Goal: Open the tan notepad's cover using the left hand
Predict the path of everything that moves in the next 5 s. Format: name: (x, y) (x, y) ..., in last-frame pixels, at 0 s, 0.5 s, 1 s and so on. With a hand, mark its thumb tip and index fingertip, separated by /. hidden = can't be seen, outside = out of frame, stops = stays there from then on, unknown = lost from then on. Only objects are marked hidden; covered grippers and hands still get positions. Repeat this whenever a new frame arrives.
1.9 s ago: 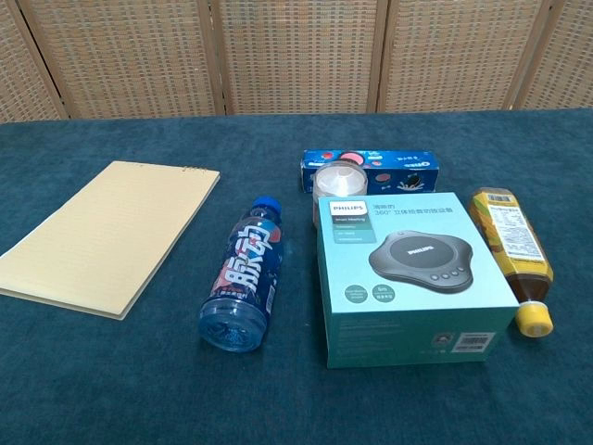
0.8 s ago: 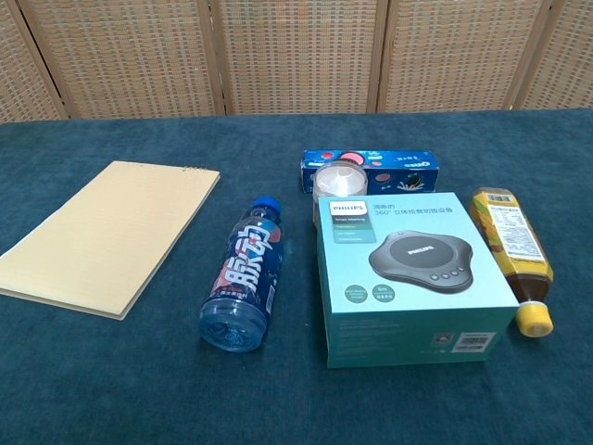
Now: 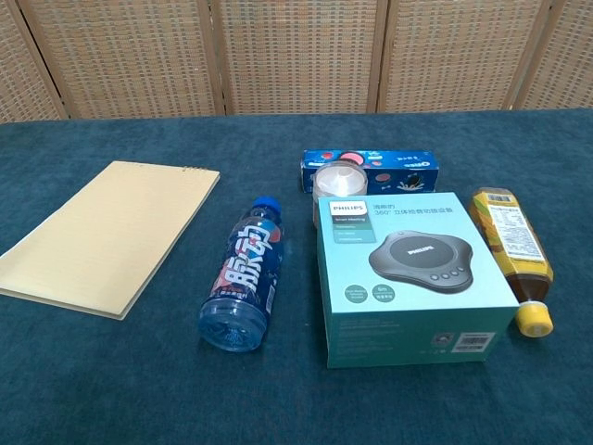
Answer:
tan spiral notepad: (108, 235) (108, 235) (108, 235) (108, 235) (108, 235) (108, 235) (110, 234) (117, 222) (127, 210) (132, 204) (138, 197)
left robot hand: outside (23, 284)/(62, 199) (36, 299)/(77, 218) (43, 305)/(84, 225) (50, 302)/(89, 224) (55, 303)/(93, 226) (58, 300)/(94, 225) (68, 281)/(102, 214) (80, 259)/(113, 203) (87, 247)/(120, 196) (97, 235)/(128, 187)

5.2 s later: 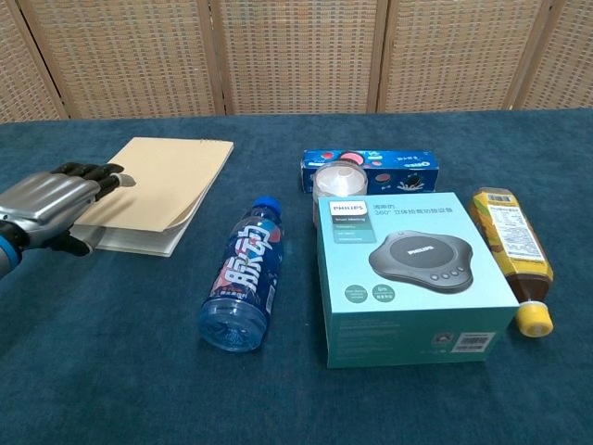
tan spiral notepad: (141, 195) (144, 189) (147, 183) (146, 181) (142, 184) (138, 188) (128, 203) (112, 228) (98, 256) (85, 286) (75, 308)
left robot hand: (103, 229)/(133, 183) (105, 220)/(133, 176) (114, 203)/(141, 164) (115, 179)/(135, 151) (110, 156)/(122, 147) (103, 160)/(117, 154) (88, 183)/(105, 178) (67, 219)/(87, 215) (45, 251)/(70, 247) (16, 285)/(49, 280) (2, 307)/(29, 301)

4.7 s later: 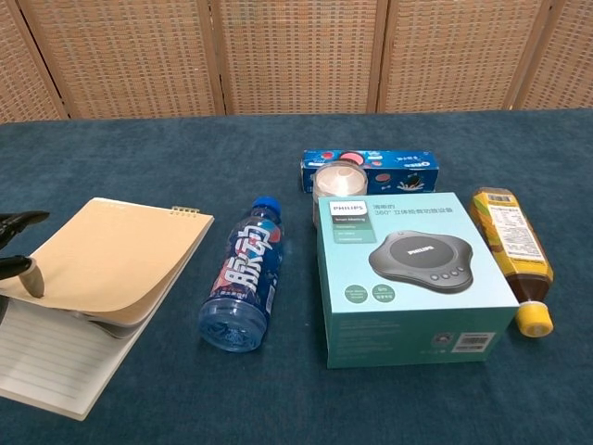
tan spiral notepad: (79, 299) (73, 314) (68, 324) (70, 308) (74, 292) (77, 288) (83, 277) (89, 267) (96, 260) (102, 255) (107, 254)
left robot hand: (3, 299)/(38, 295) (1, 312)/(23, 306) (0, 293)/(9, 284) (0, 148)/(5, 133) (21, 114)/(41, 100) (50, 113)/(65, 96) (76, 92)/(91, 76) (102, 73)/(117, 59) (127, 61)/(143, 50) (149, 50)/(164, 39) (167, 50)/(183, 40)

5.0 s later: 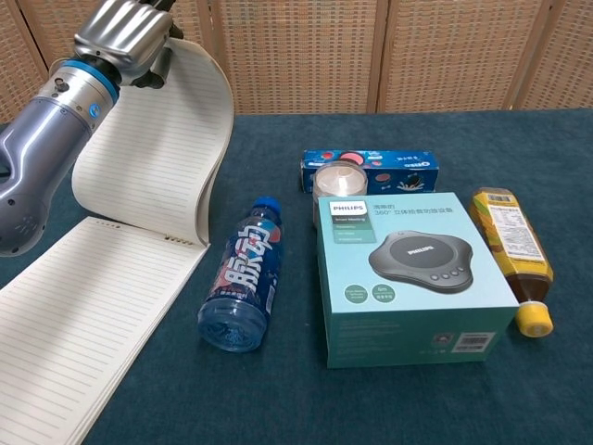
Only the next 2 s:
tan spiral notepad: (107, 254) (116, 276) stops
left robot hand: (167, 50)/(183, 40) (168, 108)/(186, 40) (155, 107)/(170, 34) (132, 130)/(137, 37) (14, 248)/(36, 135)

